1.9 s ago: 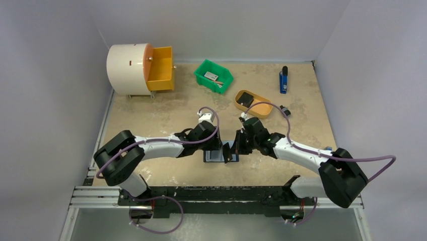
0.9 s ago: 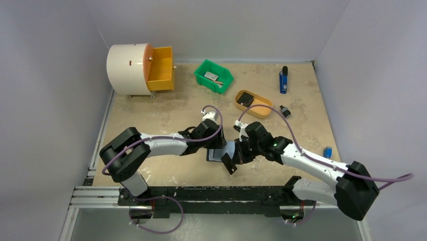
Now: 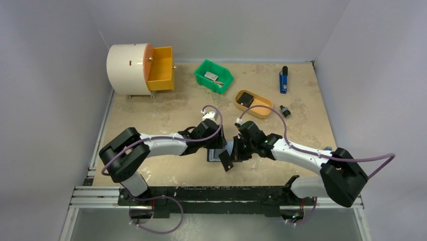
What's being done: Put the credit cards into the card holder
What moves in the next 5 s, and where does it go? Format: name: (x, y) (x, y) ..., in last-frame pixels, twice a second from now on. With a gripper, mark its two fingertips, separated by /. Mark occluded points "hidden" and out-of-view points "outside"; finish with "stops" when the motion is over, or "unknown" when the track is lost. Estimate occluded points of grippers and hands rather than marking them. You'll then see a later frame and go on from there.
blue card holder: (224, 152) (226, 150) (228, 148) (229, 147) stops
black credit card: (225, 160) (229, 159) (232, 158) (235, 158) (238, 157) (239, 147) (239, 134) (238, 140) (236, 137) stops
robot's left gripper: (217, 143)/(226, 143) (216, 143)/(226, 143) (216, 143)/(225, 144) (215, 143)/(222, 143) (214, 143)/(215, 143) (212, 142)/(212, 142) (206, 139)/(210, 139) (208, 143)/(209, 143) (206, 141)/(207, 141) (206, 134)/(207, 134) (203, 141)/(204, 141)
robot's right gripper: (230, 159)/(230, 159) (234, 159)/(234, 159) (236, 158)/(236, 158) (238, 158)/(238, 158) (242, 157)/(242, 157) (241, 146)/(241, 146) (239, 134)/(239, 134) (238, 145)/(238, 145) (236, 148)/(236, 148) (234, 137)/(234, 137) (234, 142)/(234, 142)

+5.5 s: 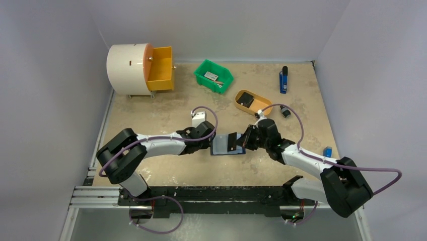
black credit card: (232, 142) (230, 143) (229, 143) (229, 144) (230, 145) (228, 145) (227, 144) (227, 143) (225, 142) (223, 143) (221, 143)
robot's right gripper: (235, 142)/(235, 142) (233, 144)/(233, 144) (231, 145)/(231, 145) (232, 142)/(232, 142) (233, 147)/(233, 147) (231, 146)/(231, 146) (230, 145)/(230, 145) (230, 143)/(230, 143) (228, 143)/(228, 143) (224, 144)/(229, 146) (222, 143)/(227, 145)

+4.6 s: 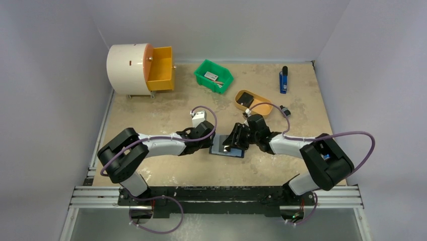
robot's left gripper: (209, 141)/(210, 141) (210, 141)/(210, 141) (210, 141)/(210, 141) (200, 141)/(203, 141) (185, 135)/(197, 131) (182, 137)/(194, 134) stops
robot's right gripper: (223, 143)/(229, 145) (220, 144)/(225, 146) (217, 146)/(222, 147) (225, 138)/(235, 140) (252, 98)/(261, 104) (245, 97)/(254, 104) (246, 99)/(251, 103) (246, 98)/(253, 105) (246, 99)/(252, 103) (248, 100)/(252, 103) (251, 101)/(252, 103)

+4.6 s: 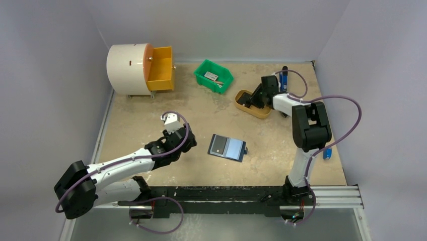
black credit card: (246, 100) (247, 99) (249, 99) (251, 95) (251, 88) (250, 129) (241, 155) (237, 161) (236, 165) (241, 155) (243, 144)
robot's left gripper: (182, 139)/(194, 136) (182, 140)/(194, 137) (183, 140)/(194, 136) (183, 139)/(194, 136) (182, 138)/(194, 134) (203, 140)/(217, 140) (198, 138)/(211, 136) (194, 141)/(206, 139) (193, 142)/(206, 140) (195, 141)/(207, 139) (204, 140)/(215, 139)
robot's right gripper: (249, 100)/(252, 103) (252, 101)/(252, 102) (253, 100)/(253, 100) (254, 96)/(254, 96) (255, 83)/(255, 83) (254, 129)/(254, 129) (241, 154)/(241, 154) (235, 166)/(235, 166) (240, 162)/(240, 162) (246, 150)/(246, 150) (246, 142)/(246, 142)

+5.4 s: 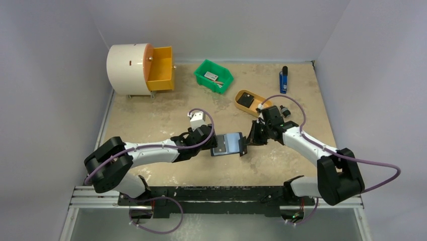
black credit card: (243, 146) (240, 144) (244, 144) (250, 143) (249, 144) (244, 146) (240, 148) (240, 150) (238, 151) (232, 152) (227, 152)
robot's left gripper: (206, 140)/(217, 139) (213, 136)/(226, 135) (219, 138)/(232, 138) (223, 138)/(236, 139) (226, 139)/(232, 139) (224, 140)/(228, 140) (224, 140)/(227, 140) (223, 140)/(225, 140) (223, 140)/(225, 140) (219, 136)/(227, 136) (212, 134)/(220, 134)
robot's right gripper: (245, 143)/(245, 143) (242, 141)/(242, 141) (246, 141)/(246, 141) (253, 140)/(253, 140) (253, 141)/(253, 141) (245, 142)/(245, 142) (242, 146)/(242, 146) (243, 147)/(243, 147) (240, 148)/(240, 148) (236, 150)/(236, 150) (228, 149)/(228, 149)

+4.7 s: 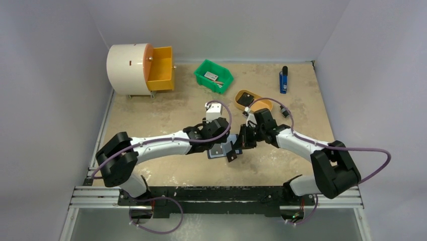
black credit card: (230, 152) (224, 152) (229, 145) (230, 144) (228, 145) (226, 145) (224, 144) stops
robot's left gripper: (216, 133)/(225, 133) (213, 135)/(220, 135) (211, 143)/(212, 143) stops
robot's right gripper: (232, 148)/(232, 148) (226, 149)/(226, 149) (229, 144)/(229, 144) (232, 142)/(232, 142) (230, 142)/(230, 142) (228, 142)/(228, 142) (226, 141)/(226, 141) stops

